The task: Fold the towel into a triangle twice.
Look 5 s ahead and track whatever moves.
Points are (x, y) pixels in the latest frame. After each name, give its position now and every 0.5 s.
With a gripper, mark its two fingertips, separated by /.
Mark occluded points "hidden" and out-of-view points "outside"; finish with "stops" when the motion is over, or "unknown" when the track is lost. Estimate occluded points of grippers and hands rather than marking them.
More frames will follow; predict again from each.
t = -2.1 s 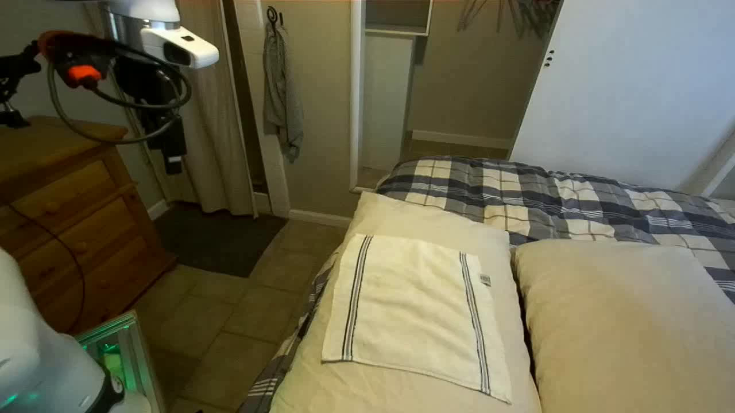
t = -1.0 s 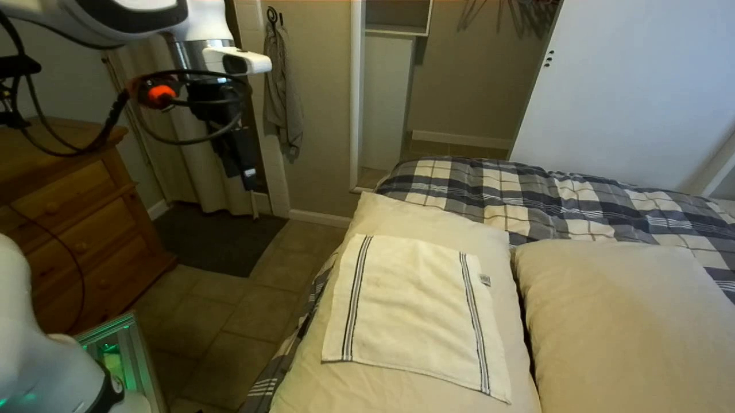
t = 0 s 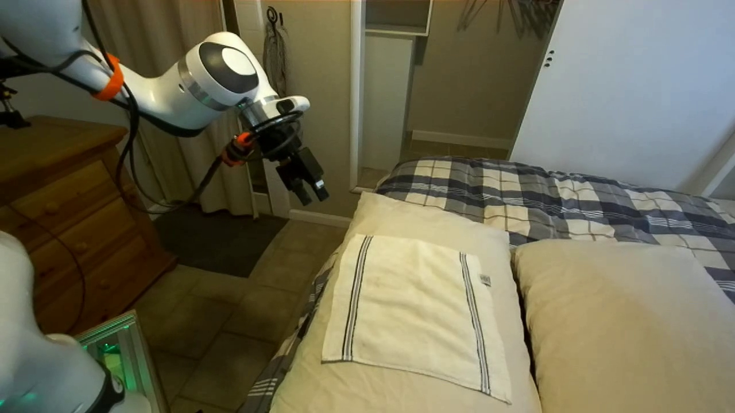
gripper: (326, 198)/(311, 202) (328, 197)/(313, 201) (344, 215)/(326, 214) (355, 235)/(338, 230) (366, 238)/(354, 234) (364, 237)/(361, 236) (380, 235)/(379, 235) (395, 234)/(393, 234) (393, 235)/(392, 235) (410, 249)/(409, 248) (433, 273)/(432, 273)

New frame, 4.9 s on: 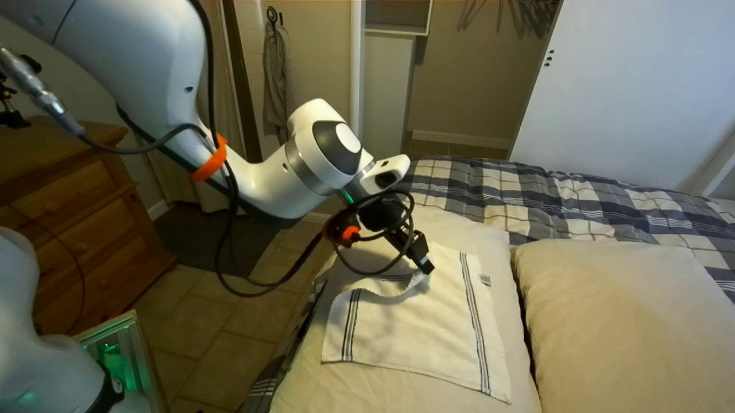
white striped towel: (418, 317) (422, 322) (426, 327) (426, 327) (428, 329) stops
gripper: (431, 269)/(429, 269) (454, 297)/(452, 296) (483, 306)/(480, 305) (484, 307)/(481, 306) (486, 314)/(484, 313) (501, 326)/(498, 325) (503, 346)/(492, 343) (522, 354)/(488, 344) (493, 353)/(456, 329) (442, 358)/(410, 325) (442, 347)/(409, 311)

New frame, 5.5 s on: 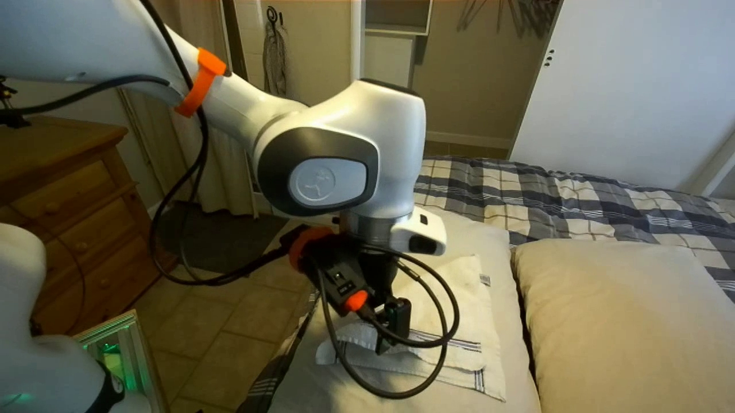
white striped towel: (427, 334) (427, 334) (427, 334) (427, 334) (428, 334) (437, 332) (448, 330) (455, 326) (461, 322) (467, 318) (467, 317)
gripper: (384, 351)/(350, 313) (355, 355)/(320, 319) (344, 368)/(311, 331) (341, 367)/(320, 340) (338, 357)/(333, 350) (360, 351)/(359, 350) (398, 326)/(396, 325) (433, 301)/(431, 300) (455, 286)/(454, 285) (465, 273)/(462, 272) (477, 270)/(455, 260)

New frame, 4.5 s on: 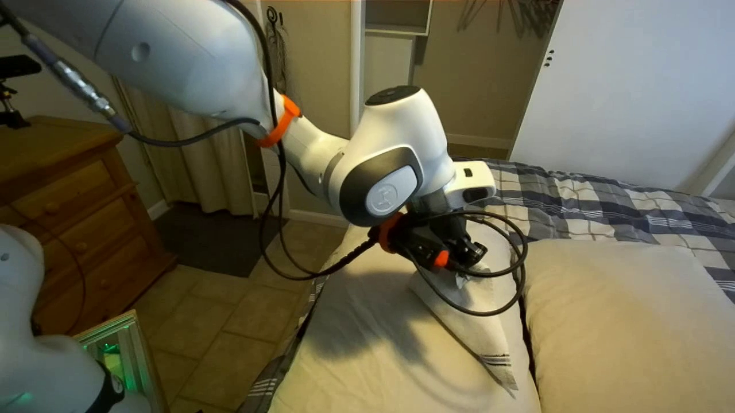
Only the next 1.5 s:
gripper: (464, 273)/(462, 272) (477, 270)/(455, 261) (488, 270)/(451, 253) (485, 263)/(448, 242)

